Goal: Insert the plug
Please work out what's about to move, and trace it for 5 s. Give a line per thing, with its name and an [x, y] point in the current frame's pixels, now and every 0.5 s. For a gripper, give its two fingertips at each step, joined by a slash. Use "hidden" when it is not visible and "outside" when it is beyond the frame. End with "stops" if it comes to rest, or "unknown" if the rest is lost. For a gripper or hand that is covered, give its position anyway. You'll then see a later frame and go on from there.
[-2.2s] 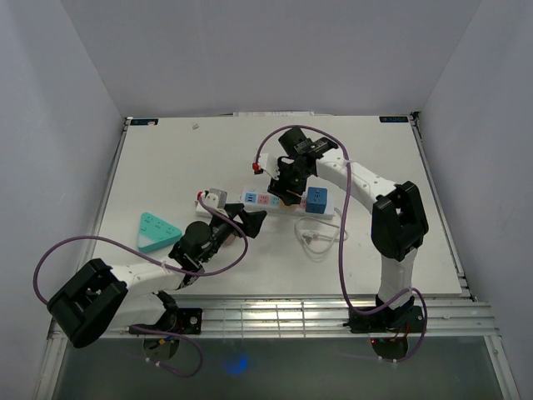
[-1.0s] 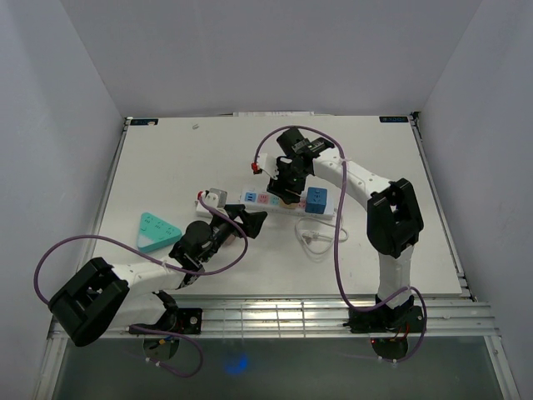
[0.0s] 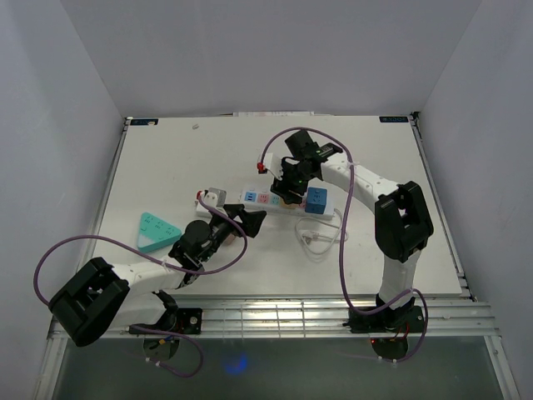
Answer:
robot's left gripper: [244, 204]/[265, 211] [243, 204]/[264, 210] [242, 203]/[263, 209] [243, 203]/[263, 209] [242, 204]/[263, 209] [241, 203]/[262, 209] [239, 201]/[260, 206] [235, 203]/[257, 205] [227, 202]/[251, 201] [220, 207]/[246, 206] [218, 222]/[244, 223]
robot's right gripper: [286, 202]/[289, 186] [286, 202]/[289, 187] [286, 202]/[290, 186] [288, 200]/[292, 184] [286, 200]/[291, 184] [286, 200]/[292, 183] [283, 185]/[294, 162] [280, 180]/[299, 164] [289, 200]/[309, 190] [295, 195]/[316, 185] [299, 193]/[321, 184]

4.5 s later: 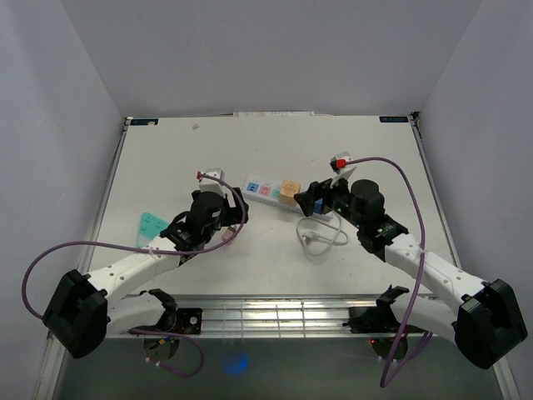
small pink plug: [229, 237] hidden hidden [241, 227] [245, 223] [252, 223] [256, 225] [257, 226] hidden [269, 227] [267, 232]
robot's left gripper: [220, 206]/[246, 205] [218, 221]/[244, 222] [218, 232]/[242, 233] [230, 237]/[235, 238] [238, 231]/[245, 232] [248, 231]/[255, 231] [249, 233]/[265, 235] [247, 230]/[268, 236] [256, 230]/[271, 236] [265, 234]/[271, 236] [261, 228]/[275, 233]

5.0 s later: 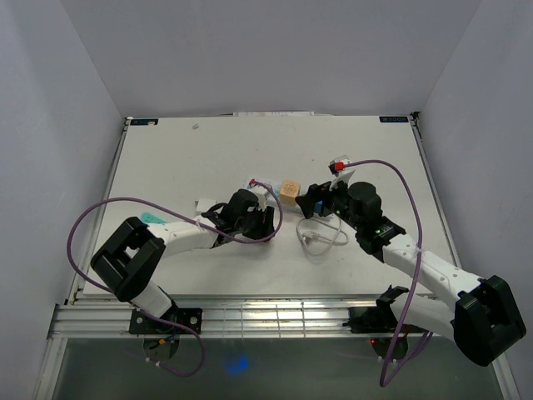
small pink plug: [267, 233] hidden [272, 230] hidden hidden hidden [269, 227] [264, 194] [253, 206] [256, 212] [264, 213]
robot's left gripper: [261, 228]/[275, 233] [262, 232]/[274, 236] [269, 233]/[276, 236] [267, 233]/[277, 237] [269, 234]/[276, 237] [269, 234]/[276, 237] [267, 231]/[274, 233] [260, 199]/[268, 196] [251, 206]/[256, 200] [255, 212]/[258, 205] [264, 213]/[267, 206]
robot's right gripper: [296, 197]/[318, 188] [296, 197]/[318, 188] [296, 197]/[318, 188] [296, 197]/[318, 188] [296, 197]/[318, 188] [296, 197]/[318, 188] [296, 197]/[318, 188] [293, 198]/[312, 192] [277, 211]/[295, 203] [263, 219]/[281, 208] [258, 220]/[278, 209]

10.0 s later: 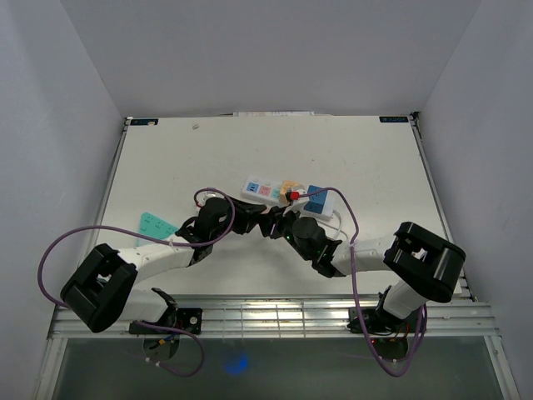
white power strip: [288, 198] [288, 198] [288, 198] [288, 198] [288, 198] [289, 201] [291, 209] [292, 216] stops
orange cube adapter: [290, 193] [290, 193] [290, 193] [290, 193] [290, 193] [291, 195] [296, 203] [300, 208] [300, 208] [300, 208] hidden
small pink plug: [266, 210] [270, 206] [284, 195] [300, 183] [301, 184] [298, 187] [288, 190] [271, 192] [271, 214] stops
white coiled power cord: [321, 235] [321, 235] [321, 235] [321, 235] [321, 235] [321, 235] [329, 229] [337, 219] stops
robot's left gripper: [263, 214]/[265, 207] [257, 218]/[263, 198] [239, 205]/[250, 188] [251, 176]/[265, 166] [257, 150]/[270, 145] [264, 169]/[275, 164] [271, 200]/[279, 197] [247, 189]/[261, 184] [237, 196]/[252, 187] [259, 212]/[272, 206] [268, 210]/[280, 206]
robot's right gripper: [257, 214]/[268, 211] [263, 211]/[275, 208] [273, 198]/[286, 196] [296, 187]/[310, 187] [297, 189]/[310, 188] [295, 192]/[308, 191] [289, 193]/[301, 190] [270, 203]/[280, 196] [274, 222]/[283, 213] stops

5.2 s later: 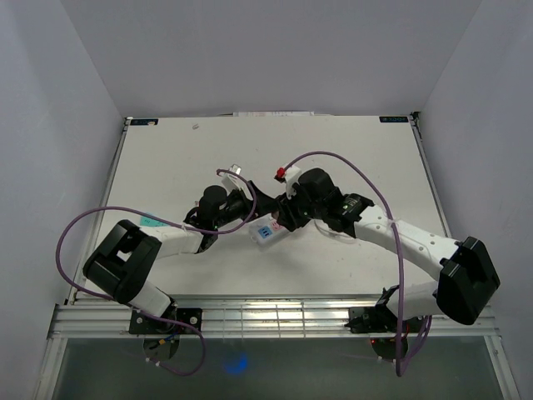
small pink plug: [276, 214] [277, 212] [278, 212] [278, 212] [279, 215] [275, 225] stops
robot's left gripper: [270, 207]/[281, 203] [272, 206]/[282, 201] [277, 210]/[284, 204] [280, 210]/[283, 206] [280, 216]/[282, 212] [276, 222]/[277, 217] [274, 223]/[274, 218] stops
robot's right gripper: [278, 220]/[287, 212] [279, 219]/[288, 211] [277, 216]/[286, 208] [276, 216]/[285, 209] [277, 222]/[286, 214] [274, 215]/[286, 205] [274, 222]/[291, 207] [268, 230]/[283, 214] [267, 230]/[282, 216] [267, 229]/[279, 218] [267, 229]/[275, 220]

